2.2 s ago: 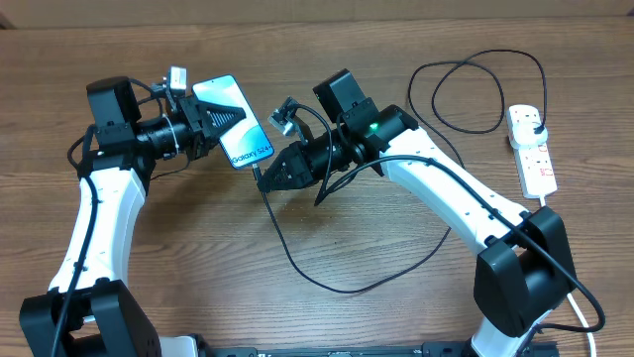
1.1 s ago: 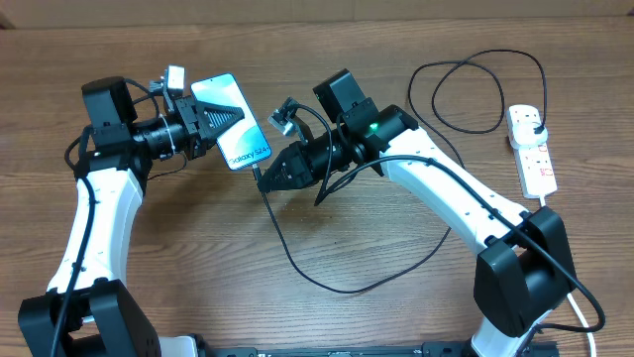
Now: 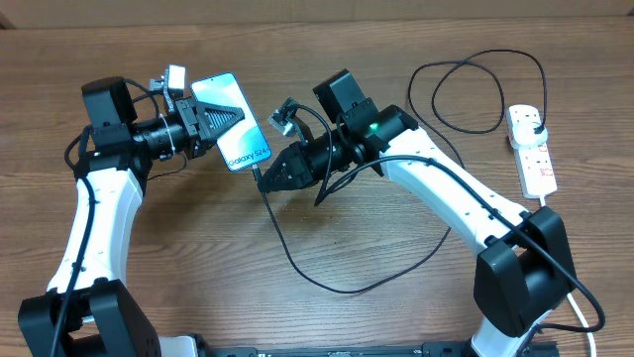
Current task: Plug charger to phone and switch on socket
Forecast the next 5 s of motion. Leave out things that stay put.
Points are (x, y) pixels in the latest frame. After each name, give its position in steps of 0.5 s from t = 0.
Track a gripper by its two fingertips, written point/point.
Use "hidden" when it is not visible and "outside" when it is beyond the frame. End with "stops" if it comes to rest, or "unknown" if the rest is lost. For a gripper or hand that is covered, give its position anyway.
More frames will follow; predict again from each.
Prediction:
Galaxy smartphone: (231, 121) (231, 122) (231, 121) (230, 120) (233, 121) (237, 121) (239, 122) (232, 131) (212, 145) (194, 155) (189, 158)
robot's left gripper: (241, 114)/(241, 113) (241, 114)/(241, 113) (241, 114)/(241, 113) (242, 113)/(242, 113) (244, 114)/(244, 113) (248, 114)/(248, 114) (252, 117)/(252, 117) (249, 118)/(249, 118) (213, 142)/(214, 142) (198, 150)/(198, 149) (193, 153)/(193, 153)
robot's right gripper: (264, 187)/(264, 187) (264, 187)/(264, 187) (264, 187)/(264, 187) (264, 186)/(264, 186) (265, 187)/(265, 187) (266, 187)/(266, 187) (266, 188)/(266, 188) (269, 183)/(269, 183) (280, 190)/(304, 181) (262, 225)/(285, 208) (285, 247)/(292, 241)

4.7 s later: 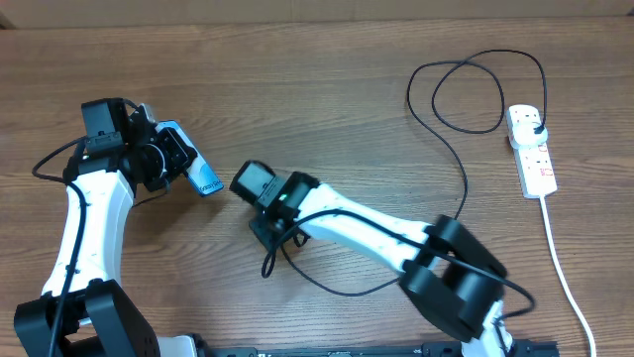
black charger cable: (426, 160) (430, 160) (444, 161) stops
robot's right gripper: (267, 238)/(283, 226) (294, 246)/(298, 242) (360, 257)/(360, 257) (347, 218)/(377, 204) (303, 179)/(326, 173) (297, 190)/(312, 185) (309, 193)/(313, 191) (316, 212)/(328, 209) (310, 215)/(330, 208) (286, 217)/(326, 203) (304, 226)/(328, 217)

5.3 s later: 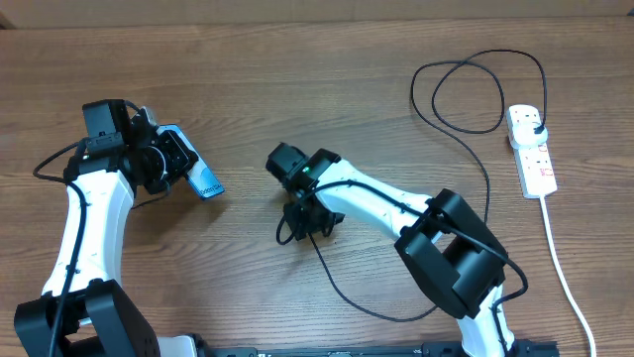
Galaxy smartphone: (190, 161) (189, 161) (189, 161) (189, 161) (189, 161) (191, 157) (200, 140) (204, 123) (203, 124) (201, 128) (200, 130)
robot's left gripper: (194, 157)/(194, 156) (194, 156)/(194, 156) (194, 156)/(194, 156) (194, 156)/(194, 156) (194, 156)/(194, 156) (194, 156)/(194, 155) (206, 136)/(206, 135) (214, 112)/(214, 112) (217, 113)/(217, 113) (210, 122)/(210, 122) (207, 123)/(207, 122)
robot's right gripper: (300, 233)/(321, 224) (308, 229)/(324, 221) (309, 226)/(323, 219) (305, 229)/(311, 225) (308, 228)/(311, 226) (309, 227)/(309, 227) (306, 229)/(306, 229) (301, 215)/(301, 215) (275, 214)/(275, 214) (290, 217)/(305, 211) (282, 245)/(303, 227)

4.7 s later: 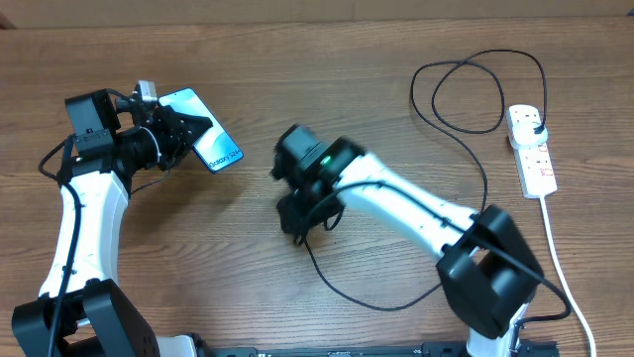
Galaxy smartphone: (200, 130) (200, 130) (199, 131) (201, 130) (205, 124) (210, 117) (214, 113) (217, 121) (219, 126) stops
black charger cable: (438, 164) (438, 164) (438, 164) (437, 164) (430, 163) (422, 161) (416, 160) stops
robot's left gripper: (208, 122)/(208, 122) (207, 123)/(207, 123) (207, 125)/(208, 124) (207, 125)/(208, 124) (213, 114)/(213, 114) (228, 104)/(228, 103) (225, 104)/(225, 104) (227, 111)/(227, 110) (229, 117)/(229, 117) stops
robot's right gripper: (286, 232)/(306, 219) (290, 242)/(311, 226) (297, 228)/(297, 227) (306, 235)/(306, 235) (275, 212)/(275, 212) (252, 207)/(252, 207) (248, 206)/(248, 206) (250, 202)/(250, 202) (258, 215)/(258, 215) stops

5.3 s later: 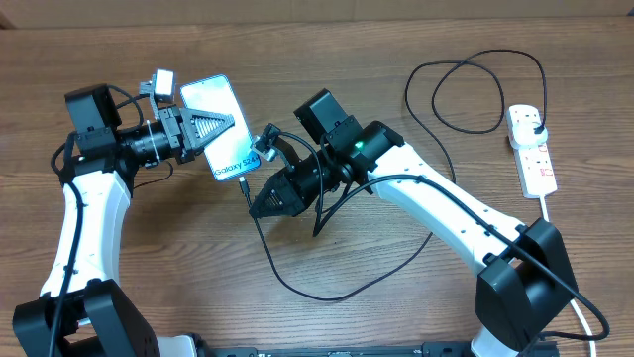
Galaxy smartphone: (220, 128) (220, 128) (222, 130) (222, 131) (214, 137) (191, 148) (170, 155) stops
black charger cable: (417, 162) (417, 162) (417, 162) (417, 161) (417, 160) (417, 160) (417, 160) (436, 157) (464, 152) stops
robot's left gripper: (231, 120)/(231, 119) (231, 120)/(231, 120) (234, 122)/(234, 122) (235, 124)/(235, 124) (231, 123)/(231, 122) (199, 142)/(199, 142) (173, 150)/(173, 150) stops
robot's right gripper: (256, 212)/(256, 212) (256, 212)/(256, 212) (255, 212)/(255, 212) (256, 200)/(256, 200) (259, 192)/(260, 192) (253, 218)/(272, 204) (256, 271)/(270, 252) (335, 258)/(335, 258) (386, 247)/(394, 241) (356, 224)/(380, 205) (359, 193)/(370, 187)

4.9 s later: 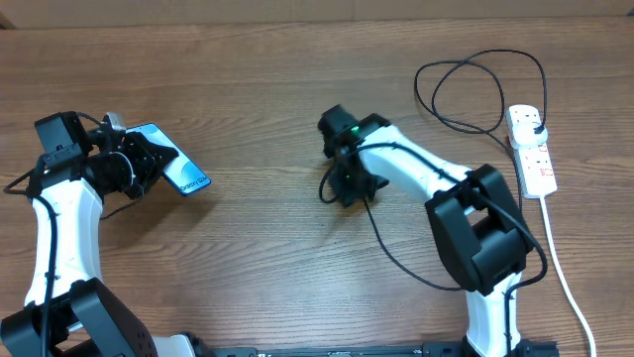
Galaxy smartphone: (167, 159) (167, 159) (170, 156) (178, 149) (190, 139) (222, 125) (242, 123) (247, 127) (250, 127) (254, 126) (255, 123)
black charger cable: (464, 152) (464, 152) (464, 152) (464, 152) (461, 153) (446, 158) (435, 160) stops
robot's left gripper: (174, 153)/(175, 152) (173, 154)/(174, 153) (178, 151)/(178, 150) (185, 142)/(185, 142) (193, 132)/(193, 132) (228, 111)/(228, 111) (256, 114)/(256, 114) (257, 118)/(257, 118) (261, 119)/(261, 119) stops
robot's right gripper: (349, 199)/(367, 188) (360, 193)/(370, 189) (360, 193)/(364, 191) (361, 190)/(361, 190) (355, 190)/(355, 190) (323, 203)/(323, 203) (292, 209)/(292, 209) (287, 200)/(287, 200) stops

